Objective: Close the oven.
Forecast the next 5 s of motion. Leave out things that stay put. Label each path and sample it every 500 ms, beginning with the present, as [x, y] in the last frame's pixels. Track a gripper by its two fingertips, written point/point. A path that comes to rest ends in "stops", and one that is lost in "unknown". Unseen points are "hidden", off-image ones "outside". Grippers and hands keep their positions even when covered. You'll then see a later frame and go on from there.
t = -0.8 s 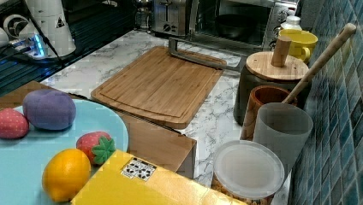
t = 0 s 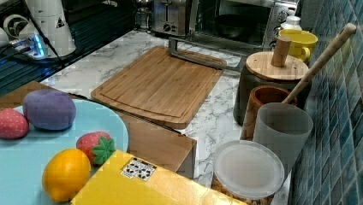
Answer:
glass oven door: [214, 50] [214, 50] [214, 50] [214, 50] [214, 50] [214, 50] [214, 50] [214, 50] [214, 50] [215, 47] [217, 41]
robot gripper: outside outside [187, 25]/[190, 26] [188, 35]/[192, 36] [191, 51]/[195, 52] [191, 61]/[195, 62] [192, 56]/[196, 57] [194, 51]/[198, 52] [197, 57]/[201, 57] [200, 53]/[204, 54] [203, 43]/[207, 44]

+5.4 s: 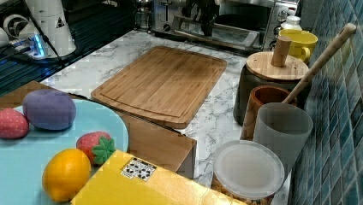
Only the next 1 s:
robot gripper: [205, 35]/[209, 36] [208, 27]/[212, 28] [210, 23]/[214, 23]

